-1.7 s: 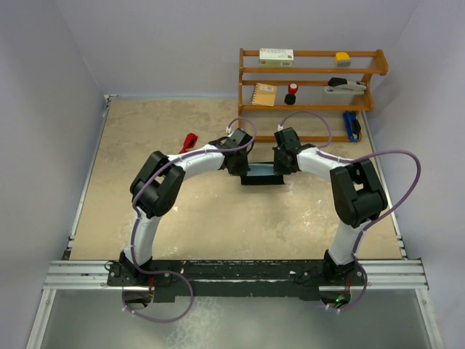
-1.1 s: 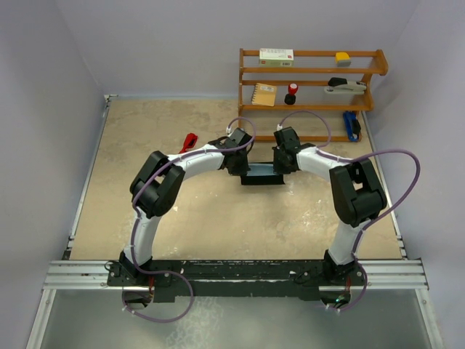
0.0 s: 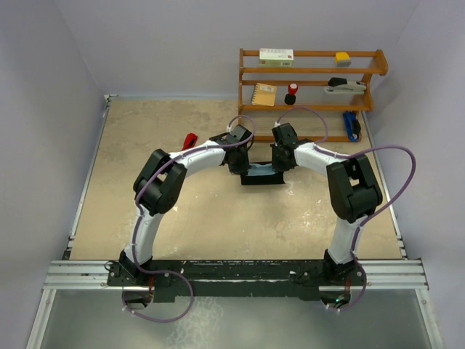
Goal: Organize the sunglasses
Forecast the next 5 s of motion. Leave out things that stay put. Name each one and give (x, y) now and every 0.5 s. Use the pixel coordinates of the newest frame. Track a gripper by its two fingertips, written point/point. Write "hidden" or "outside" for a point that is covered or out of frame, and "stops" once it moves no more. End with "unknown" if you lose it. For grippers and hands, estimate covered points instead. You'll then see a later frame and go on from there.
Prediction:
robot's right gripper: (276, 170)/(276, 170) (274, 171)/(274, 171) (275, 174)/(275, 174) (275, 173)/(275, 173) (275, 174)/(275, 174) (275, 173)/(275, 173) (274, 173)/(274, 173) (272, 175)/(277, 174) (272, 171)/(273, 171) (267, 171)/(267, 171) (265, 174)/(265, 174)

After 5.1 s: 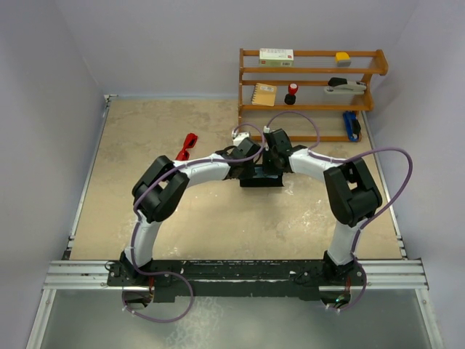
robot's left gripper: (250, 175)/(250, 175) (249, 175)/(250, 175) (249, 175)/(250, 175) (246, 176)/(247, 176) (249, 174)/(250, 174) (250, 172)/(251, 172) (244, 175)/(245, 175) (244, 175)/(245, 175) (246, 164)/(246, 164) (242, 153)/(243, 153) (248, 158)/(249, 159)
robot's right gripper: (265, 174)/(265, 174) (268, 174)/(268, 174) (276, 174)/(276, 174) (276, 174)/(276, 174) (272, 175)/(272, 175) (271, 175)/(271, 175) (271, 176)/(271, 176) (270, 175)/(270, 175) (271, 170)/(271, 170) (278, 180)/(278, 180) (280, 192)/(280, 192)

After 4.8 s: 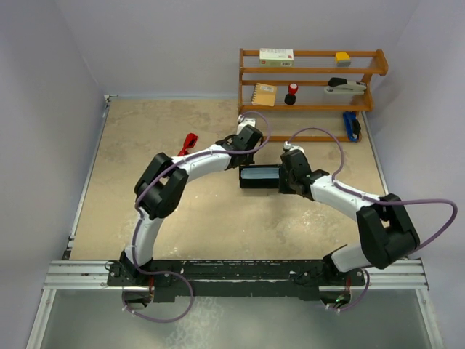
light blue cloth: (260, 173) (256, 174) (254, 176) (255, 178) (255, 179) (255, 179) (255, 179) (256, 180) (260, 184) stops
black glasses case: (261, 177) (257, 175) (255, 177) (256, 178) (257, 179) (257, 180) (256, 180) (258, 181) (264, 184) stops
robot's left gripper: (246, 158)/(246, 159) (247, 164)/(248, 164) (239, 173)/(240, 173) (241, 179)/(242, 179) (240, 183)/(240, 184) (237, 181)/(238, 181) (232, 172)/(233, 172) (234, 182)/(235, 182) (245, 195)/(246, 195) (241, 190)/(242, 191) (204, 163)/(211, 163)
robot's right gripper: (281, 188)/(281, 188) (278, 188)/(278, 188) (277, 183)/(277, 183) (276, 177)/(276, 177) (278, 176)/(278, 176) (278, 172)/(278, 172) (275, 175)/(275, 175) (275, 175)/(275, 175) (274, 175)/(274, 175) (274, 176)/(274, 176) (264, 176)/(266, 175)

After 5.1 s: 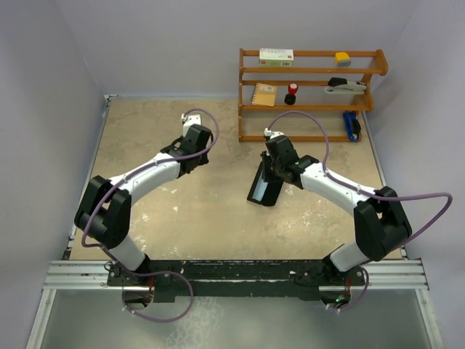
red sunglasses: hidden (186, 148) (186, 148) (186, 148) (187, 148) (198, 149) (226, 154) (251, 167) (264, 181) (268, 183) (271, 184)
robot's left gripper: (194, 157)/(201, 157) (172, 145)/(180, 145) (178, 147)/(186, 147) (181, 148)/(188, 148) (184, 146)/(186, 146) (198, 146)/(200, 146) (225, 153)/(227, 153) (251, 162)/(253, 163) (262, 178)/(265, 178) (268, 178)/(270, 179) (270, 179)/(272, 179)
robot's right gripper: (263, 176)/(266, 176) (267, 179)/(270, 179) (267, 182)/(269, 182) (267, 183)/(269, 182) (267, 184)/(269, 183) (269, 190)/(271, 189) (285, 196)/(288, 196) (290, 196)/(293, 197) (295, 199)/(299, 199) stops

